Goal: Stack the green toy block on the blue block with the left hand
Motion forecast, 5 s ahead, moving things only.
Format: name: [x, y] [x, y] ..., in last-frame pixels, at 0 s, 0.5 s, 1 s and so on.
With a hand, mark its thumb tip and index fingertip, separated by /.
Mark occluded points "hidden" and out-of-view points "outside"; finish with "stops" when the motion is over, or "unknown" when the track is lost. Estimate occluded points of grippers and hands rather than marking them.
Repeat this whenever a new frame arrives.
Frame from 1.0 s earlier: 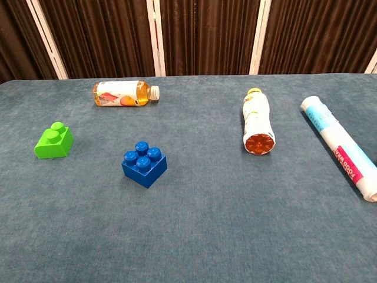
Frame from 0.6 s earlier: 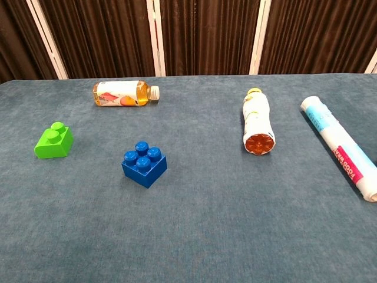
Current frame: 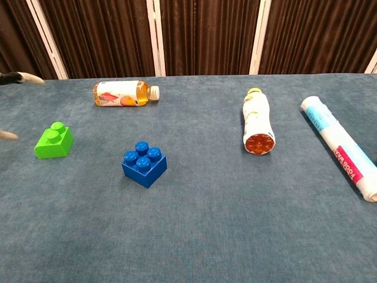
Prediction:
green toy block: [54, 141] [54, 141] [54, 145] [89, 130] [122, 136] [138, 146] [142, 148] [145, 152] stops
left robot hand: [17, 137]/[44, 82] [44, 149]/[68, 106] [55, 154]/[69, 128] [85, 143]/[108, 112] [110, 152]/[146, 123] [125, 160]/[161, 135] [132, 162]/[164, 137] [136, 166]/[166, 140] [137, 169]/[171, 143] [120, 143]/[171, 89] [16, 101]/[37, 28]

